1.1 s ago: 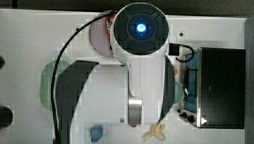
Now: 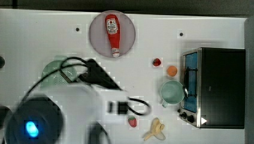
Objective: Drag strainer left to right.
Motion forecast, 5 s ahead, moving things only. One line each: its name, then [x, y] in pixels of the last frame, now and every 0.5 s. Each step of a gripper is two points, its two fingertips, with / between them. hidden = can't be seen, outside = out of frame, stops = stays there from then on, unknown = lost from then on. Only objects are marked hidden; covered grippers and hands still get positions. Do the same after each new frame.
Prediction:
green oval strainer: [59, 85] [59, 85] [61, 85] [64, 85] [67, 84] [69, 84] [73, 85] [93, 82] [115, 83] [128, 84] [131, 84]
gripper: [111, 105]/[93, 84] [64, 104]/[52, 86] [46, 104]/[41, 85] [65, 103]/[63, 86] [80, 90]/[81, 75] [80, 97]/[80, 81] [87, 96]/[88, 80] [104, 91]/[105, 75] [127, 94]/[129, 78] [137, 95]/[138, 79] [143, 94]/[142, 78]

